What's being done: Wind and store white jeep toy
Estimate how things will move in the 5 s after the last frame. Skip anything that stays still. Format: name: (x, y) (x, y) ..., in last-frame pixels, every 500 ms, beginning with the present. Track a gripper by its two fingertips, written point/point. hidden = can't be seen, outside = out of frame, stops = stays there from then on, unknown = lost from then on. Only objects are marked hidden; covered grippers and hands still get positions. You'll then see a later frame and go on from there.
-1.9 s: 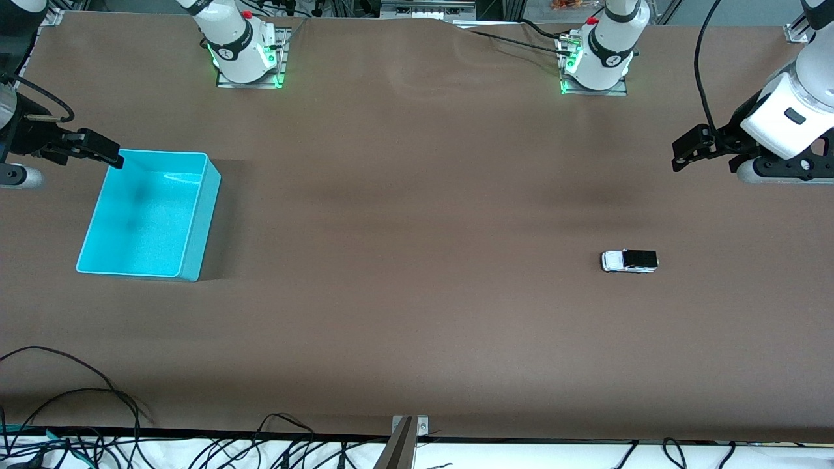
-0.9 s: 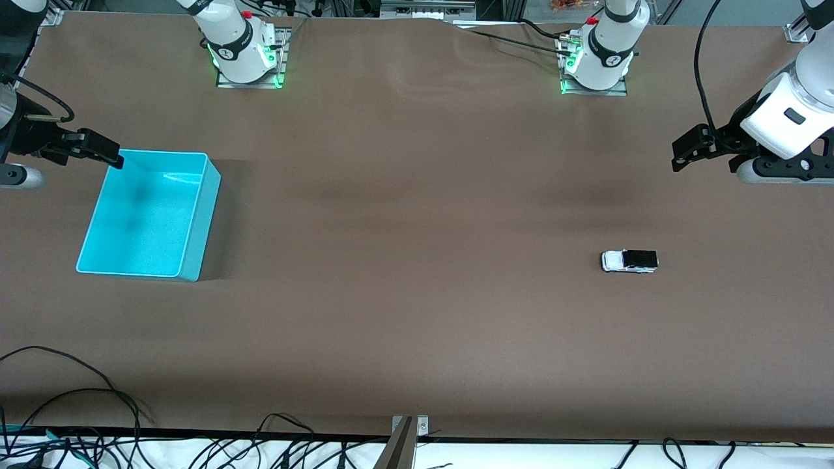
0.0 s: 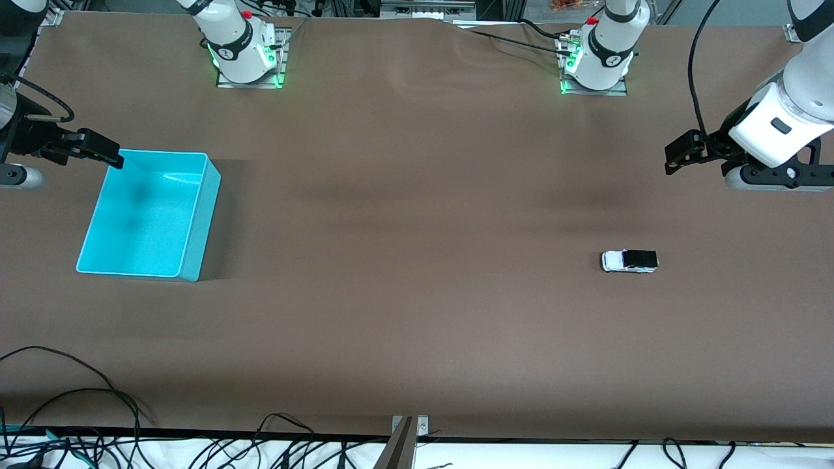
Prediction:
robot's left gripper: (669, 169)/(721, 170) (678, 163)/(732, 165) (668, 172)/(719, 173) (668, 171)/(719, 172) (665, 167)/(715, 180) (666, 177)/(709, 203) (665, 193)/(694, 227) (647, 205)/(666, 241) (637, 223)/(646, 257) (636, 234)/(641, 268) (632, 240)/(637, 272)

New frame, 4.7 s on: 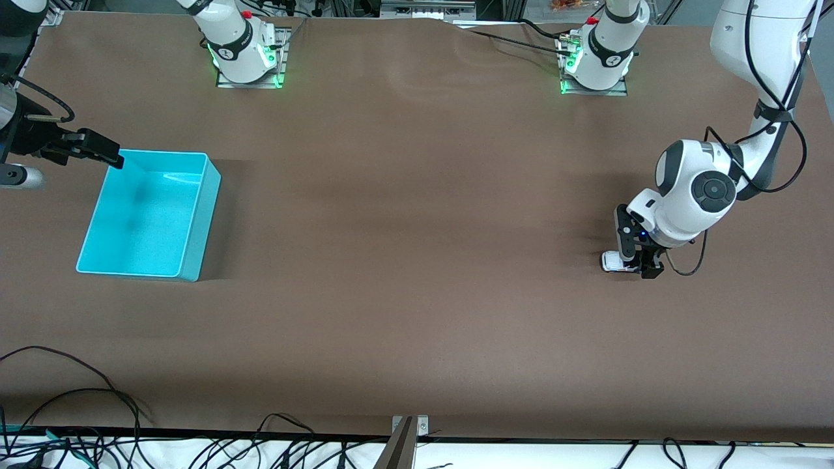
white jeep toy: (629, 262) (629, 262) (629, 262) (629, 262) (629, 262) (642, 262) (659, 261) (684, 260) (706, 258) (729, 257) (735, 254)
robot's left gripper: (634, 237)/(639, 270) (631, 241)/(636, 273) (629, 247)/(633, 274) (630, 255)/(632, 272) (630, 255)/(632, 272) (637, 254)/(639, 272) (658, 254)/(660, 272) (688, 254)/(691, 271) (714, 253)/(718, 270) (731, 250)/(735, 268) (734, 246)/(738, 265)

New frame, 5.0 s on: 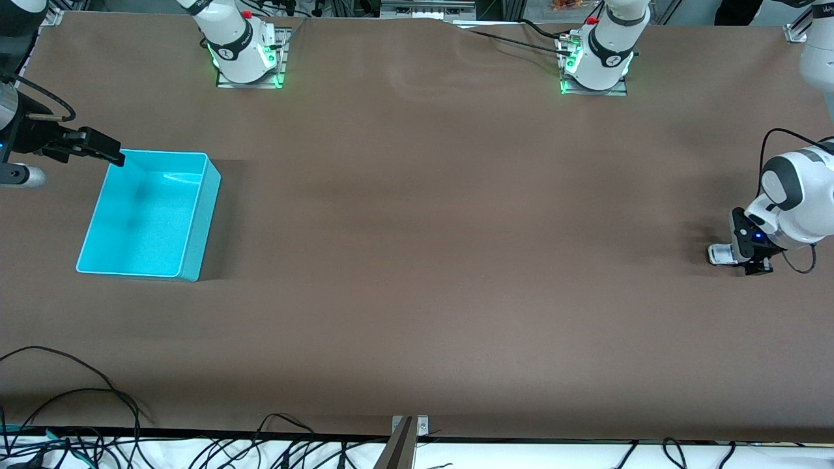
white jeep toy: (735, 254) (721, 246) (674, 242) (588, 237) (474, 232) (340, 227) (255, 225) (234, 224) (230, 224) stops
robot's left gripper: (733, 245)/(737, 265) (730, 228)/(730, 261) (741, 211)/(746, 247) (729, 198)/(742, 233) (693, 193)/(714, 226) (653, 185)/(681, 214) (619, 177)/(652, 203) (604, 177)/(639, 200) (595, 186)/(634, 207) (637, 201)/(685, 215) (645, 184)/(693, 193)
robot's right gripper: (69, 158)/(120, 161) (69, 158)/(119, 161) (69, 158)/(119, 161) (69, 158)/(119, 161) (69, 158)/(119, 161) (70, 151)/(121, 155) (74, 148)/(124, 151) (83, 148)/(132, 148) (113, 186)/(152, 161) (173, 216)/(194, 180) (207, 224)/(218, 189)

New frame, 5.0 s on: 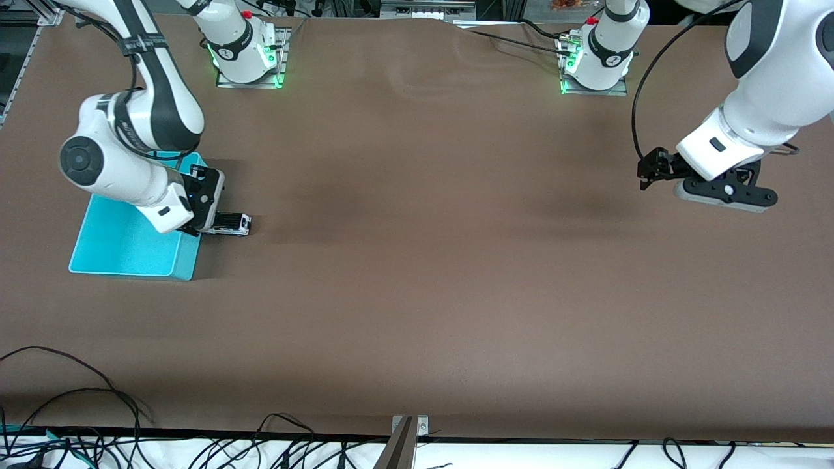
white jeep toy: (225, 224) (225, 225) (225, 225) (228, 227) (217, 229) (171, 208) (145, 188) (148, 182) (158, 191) stops
robot's left gripper: (645, 184)/(693, 193) (659, 173)/(708, 180) (665, 170)/(715, 177) (667, 170)/(717, 176) (668, 170)/(717, 175) (668, 175)/(718, 181) (668, 176)/(718, 182) (670, 172)/(721, 178) (675, 172)/(726, 177) stops
robot's right gripper: (208, 224)/(218, 189) (217, 234)/(224, 201) (225, 239)/(230, 210) (227, 236)/(230, 218) (222, 242)/(226, 222) (162, 222)/(168, 201) (128, 182)/(135, 162) (148, 193)/(152, 175) (160, 201)/(163, 184) (162, 202)/(165, 182) (149, 212)/(153, 178)

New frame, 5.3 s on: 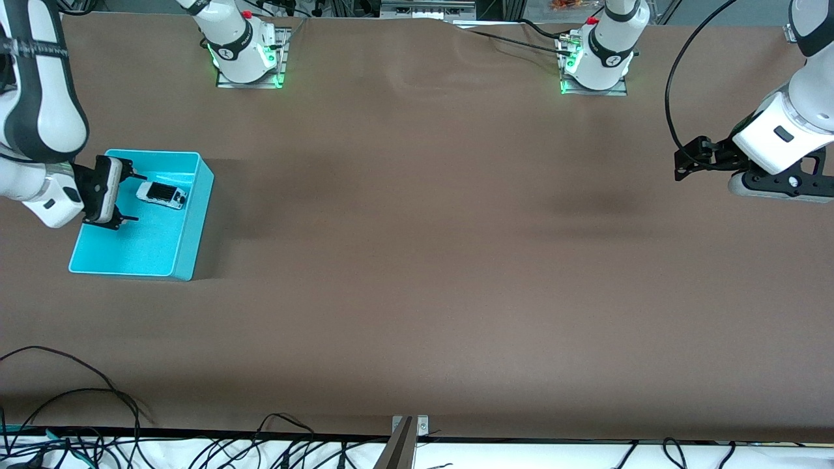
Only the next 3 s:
robot's right gripper: (135, 216)/(143, 179) (121, 199)/(148, 166) (95, 180)/(137, 167) (73, 165)/(126, 163) (57, 145)/(110, 146) (57, 146)/(110, 148) (62, 149)/(114, 151)

